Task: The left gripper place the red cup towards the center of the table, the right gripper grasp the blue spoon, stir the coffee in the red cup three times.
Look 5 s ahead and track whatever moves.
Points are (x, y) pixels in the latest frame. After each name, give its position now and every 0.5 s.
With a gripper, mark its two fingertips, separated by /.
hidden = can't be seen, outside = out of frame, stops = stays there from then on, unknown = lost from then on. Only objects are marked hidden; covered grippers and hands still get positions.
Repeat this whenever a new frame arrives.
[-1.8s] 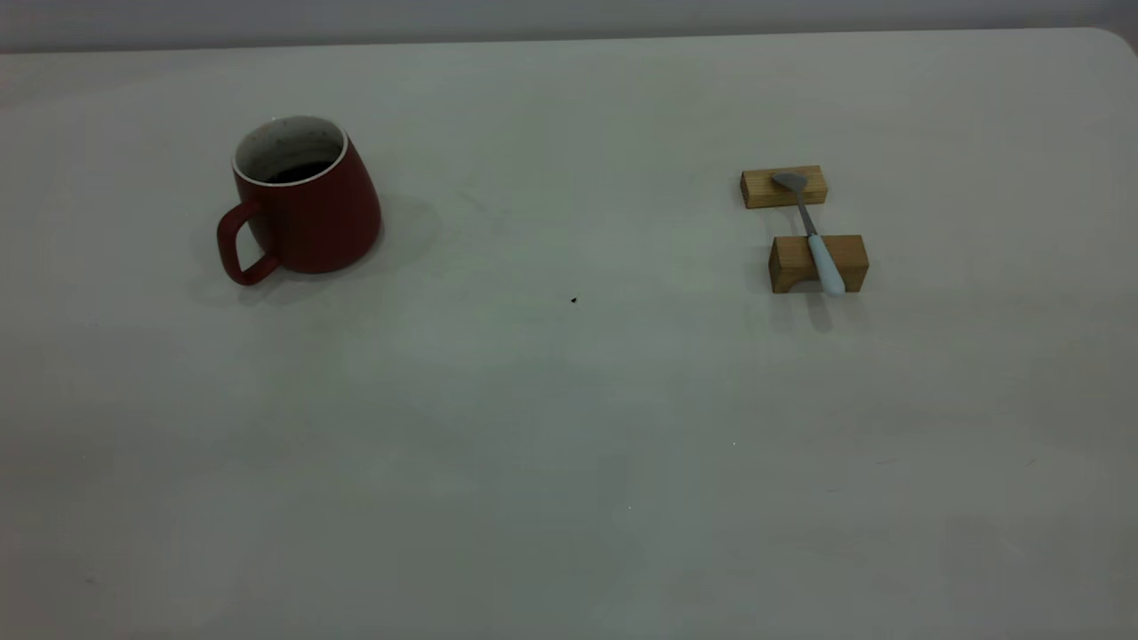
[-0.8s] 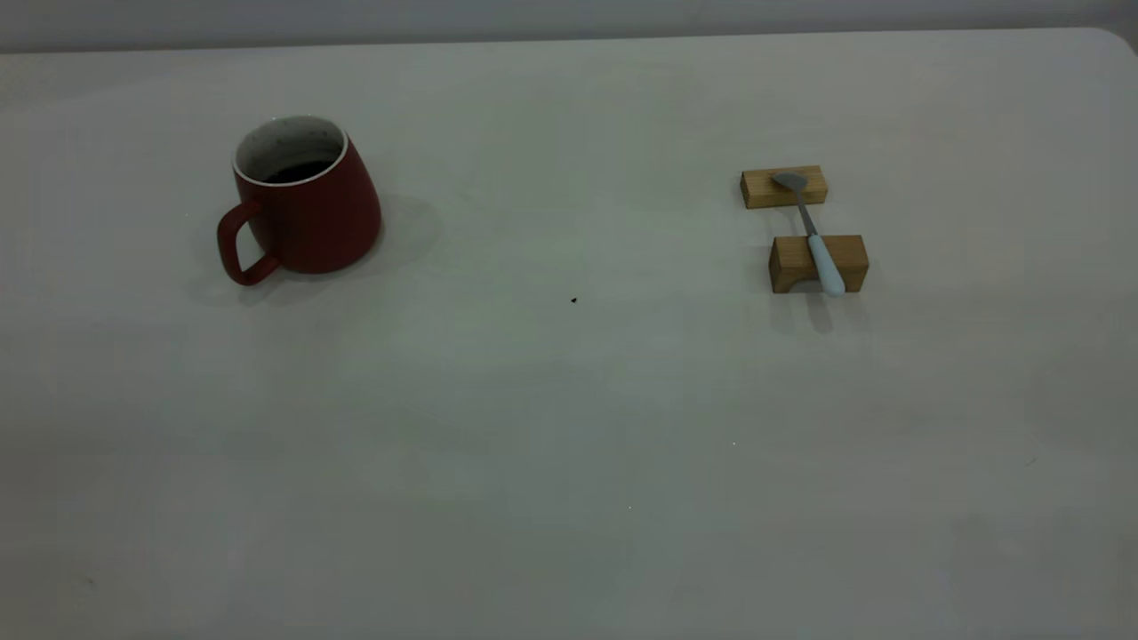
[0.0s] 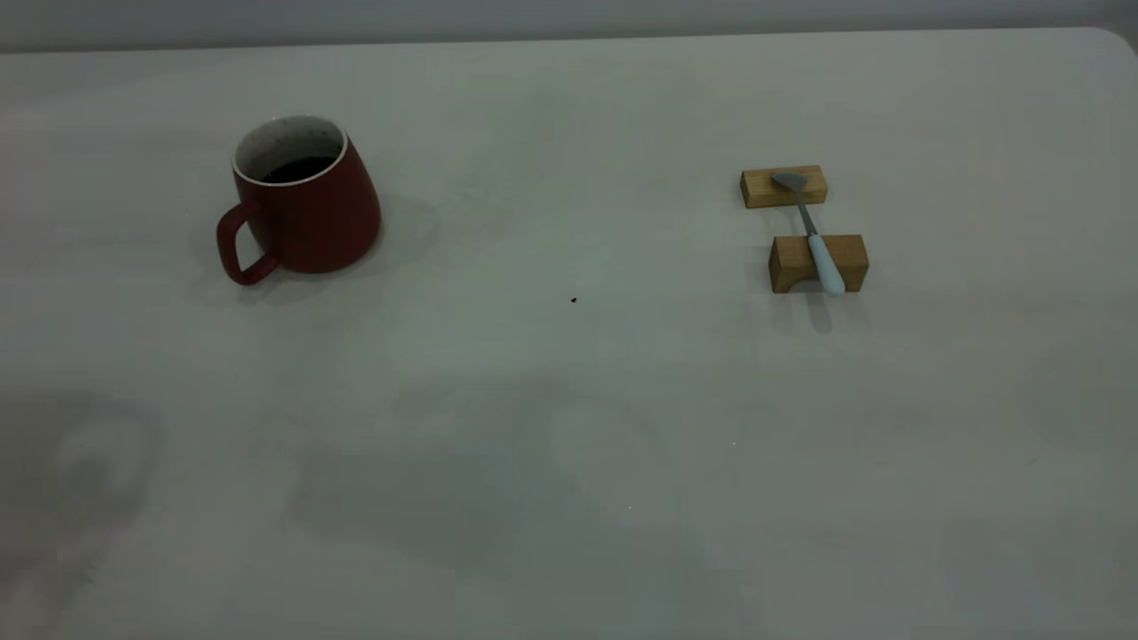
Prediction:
red cup with coffee: (304, 197) (304, 197) (304, 197) (315, 196) (378, 197) (478, 199) (557, 204) stops
robot's left gripper: outside outside (72, 120)/(104, 162) (220, 152)/(216, 202) (288, 148)/(278, 199) (418, 153)/(406, 207) (500, 165)/(495, 219) outside/(409, 1) outside outside outside

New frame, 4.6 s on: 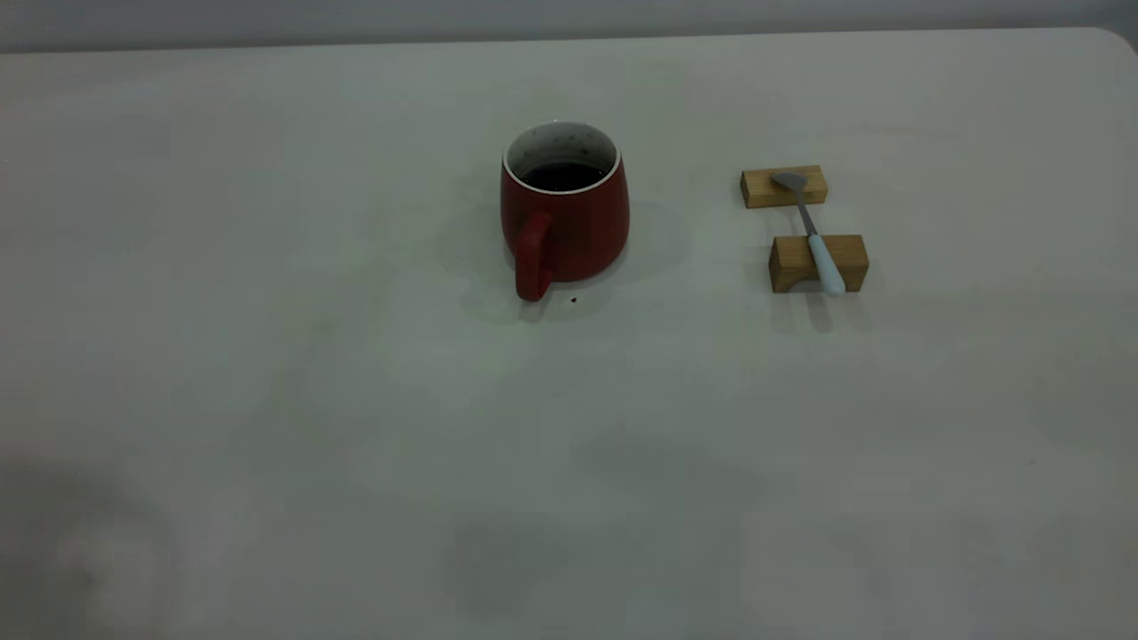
robot's right gripper: outside outside outside outside outside outside outside (906, 170)/(985, 179) (807, 224)/(879, 226) (796, 267)/(867, 268) (793, 296)/(859, 297)

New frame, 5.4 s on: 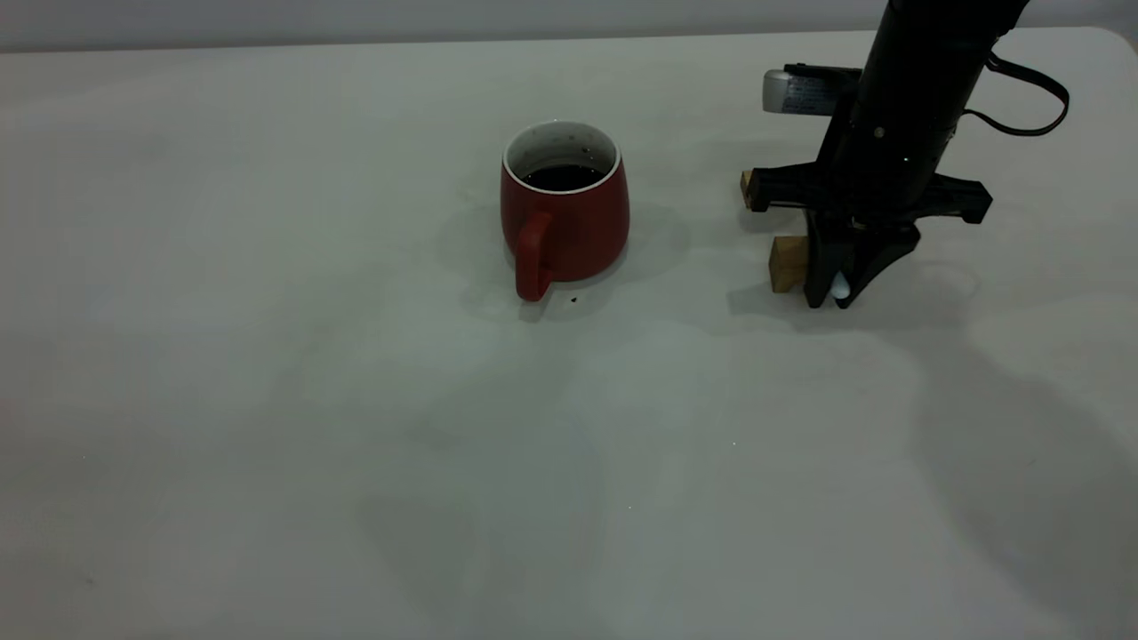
blue-handled spoon: (816, 233) (776, 115) hidden (512, 30) (529, 79) (555, 137) (581, 123) (559, 125) (536, 128) (528, 132) (572, 142)
robot's right gripper: (819, 295)/(837, 295) (763, 171)/(781, 177) (517, 7)/(527, 31) outside (488, 16)/(486, 30) (492, 86)/(490, 99) (545, 68)/(543, 80) (488, 72)/(487, 86) (543, 88)/(541, 101) (499, 66)/(497, 80) (528, 94)/(526, 107)

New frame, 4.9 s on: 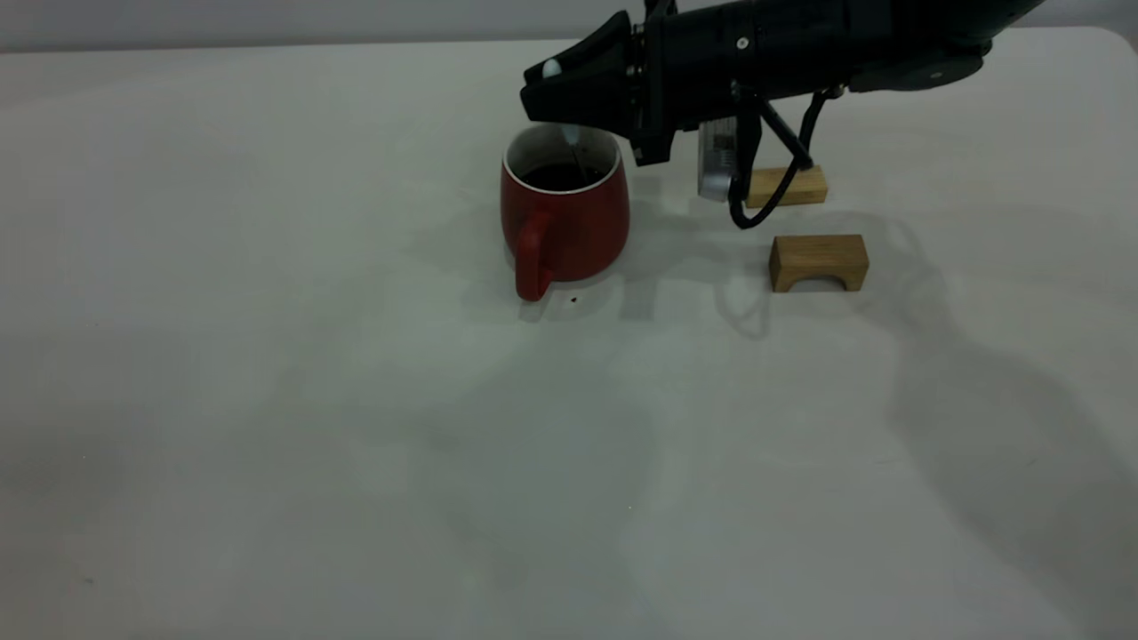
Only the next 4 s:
blue-handled spoon: (573, 140) (569, 151) (527, 153) stops
robot's right gripper: (534, 91)/(531, 103) (525, 100)/(522, 112) (516, 88)/(521, 146) (707, 172)/(752, 186) outside outside outside outside outside

